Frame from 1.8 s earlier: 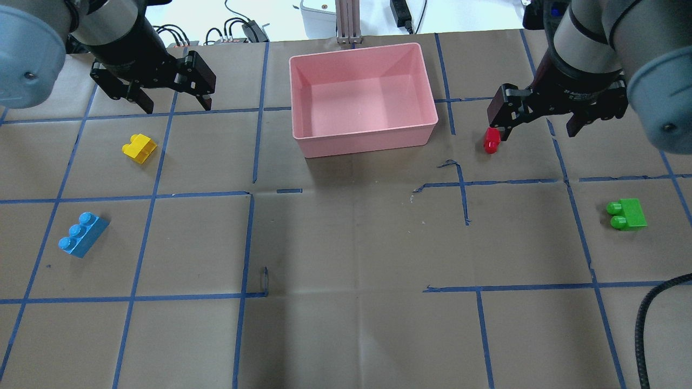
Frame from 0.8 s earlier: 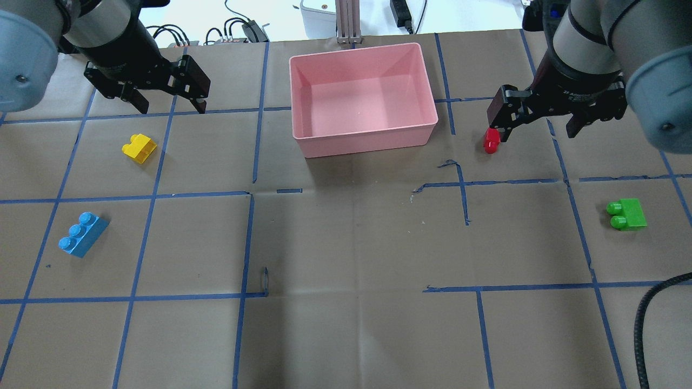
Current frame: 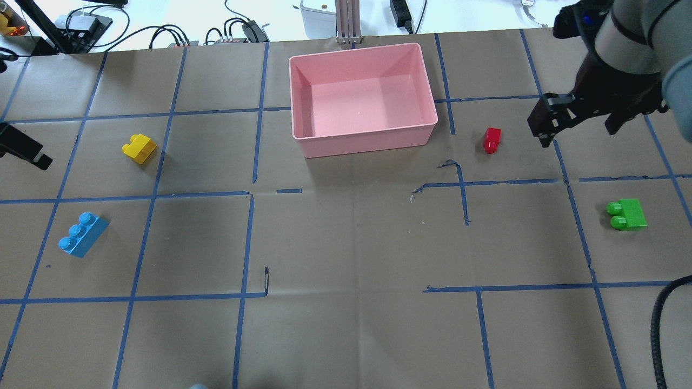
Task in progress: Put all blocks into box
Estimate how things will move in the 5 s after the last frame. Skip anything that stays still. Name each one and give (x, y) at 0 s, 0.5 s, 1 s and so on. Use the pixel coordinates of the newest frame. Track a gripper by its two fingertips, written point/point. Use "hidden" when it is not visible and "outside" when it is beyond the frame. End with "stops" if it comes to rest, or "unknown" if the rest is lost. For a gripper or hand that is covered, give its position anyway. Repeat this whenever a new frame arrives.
blue three-stud block: (83, 234) (83, 234) (83, 234) (83, 234) (83, 234) (83, 234) (83, 234) (73, 223) (46, 186) (42, 130) (92, 89)
robot's left gripper: (9, 155)/(49, 166) outside/(0, 203) outside/(29, 200) (47, 205)/(77, 219) (67, 214)/(95, 228) (76, 219)/(102, 234) (83, 223)/(100, 233) (82, 221)/(92, 227) (52, 179)/(64, 185) (44, 121)/(57, 124) (91, 81)/(106, 82)
robot's right gripper: (546, 143)/(607, 132) (611, 140)/(661, 135) (620, 158)/(660, 150) (622, 180)/(663, 171) (624, 191)/(664, 183) (627, 203)/(669, 198) (617, 209)/(657, 205) (612, 212)/(651, 209) (608, 216)/(646, 214) (609, 218)/(645, 215) (621, 216)/(648, 213)

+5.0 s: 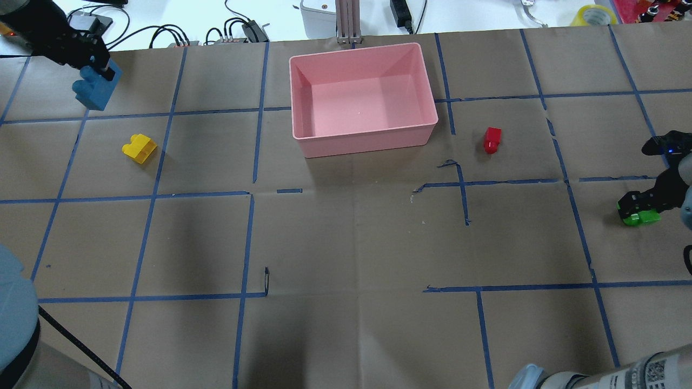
blue three-stud block: (96, 85) (191, 64) (289, 58) (317, 80) (339, 90) (354, 93) stops
green block: (639, 212) (653, 187) (659, 157) (618, 151) (577, 149) (530, 145) (473, 131) (423, 112) (399, 115) (374, 119) (362, 128)
robot's left gripper: (97, 76)/(112, 77) (195, 33)/(210, 32) (284, 51)/(298, 49) (313, 77)/(327, 75) (317, 76)/(338, 72) (269, 41)/(308, 30) (191, 26)/(234, 18) (106, 48)/(149, 51) (58, 68)/(91, 82) (75, 85)/(101, 102) (106, 109)/(132, 124)
robot's right gripper: (623, 215)/(650, 212) (647, 188)/(677, 183) (636, 162)/(668, 156) (596, 153)/(629, 149) (555, 153)/(588, 151) (507, 142)/(539, 145) (452, 131)/(484, 136) (397, 104)/(427, 109) (362, 92)/(388, 96) (343, 74)/(374, 78) (346, 68)/(384, 72)

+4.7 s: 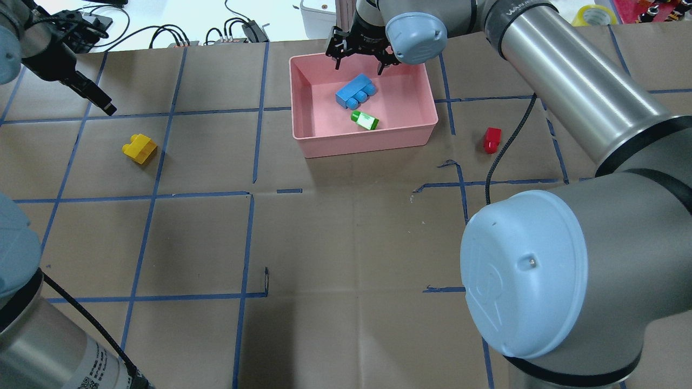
yellow block: (140, 149) (140, 149) (140, 149) (140, 149) (140, 149) (136, 142) (125, 120) (115, 97) (126, 69) (197, 65) (268, 60)
small red block: (492, 139) (492, 139) (492, 139) (492, 139) (492, 139) (492, 139) (492, 139) (492, 139) (486, 133) (466, 110) (446, 87)
robot's left gripper: (87, 96)/(113, 112) (117, 115)/(142, 130) (125, 130)/(149, 144) (124, 144)/(147, 157) (126, 140)/(147, 151) (130, 139)/(149, 149) (131, 138)/(147, 147) (114, 106)/(131, 115) (106, 52)/(127, 58) (186, 28)/(211, 27) (279, 36)/(304, 31)
robot's right gripper: (339, 68)/(377, 73) (367, 65)/(405, 68) (430, 58)/(470, 55) (470, 80)/(511, 78) (477, 125)/(514, 126) (479, 138)/(514, 140) (478, 135)/(511, 136) (477, 139)/(509, 140) (484, 144)/(498, 145) (491, 124)/(505, 124) (476, 75)/(491, 75)

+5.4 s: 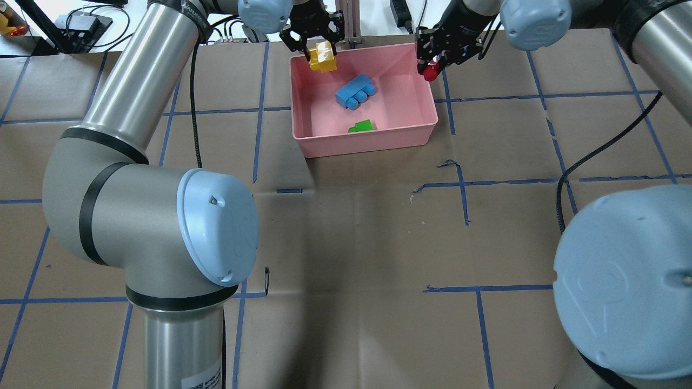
yellow block: (321, 57) (315, 81) (314, 90) stops
small red block: (431, 69) (387, 100) (373, 110) stops
robot's left gripper: (308, 56)/(332, 51) (297, 56)/(333, 47) (236, 33)/(276, 25) (172, 29)/(219, 23) (152, 72)/(204, 66) (150, 100)/(203, 95) (149, 109)/(203, 105) (150, 104)/(203, 101) stops
robot's right gripper: (420, 70)/(434, 72) (372, 72)/(388, 77) (363, 68)/(397, 79) (402, 75)/(440, 82) (443, 86)/(490, 85) (451, 120)/(506, 109) (455, 154)/(510, 140) (458, 156)/(513, 142) (457, 155)/(512, 142) (456, 155)/(511, 141) (451, 148)/(507, 135)

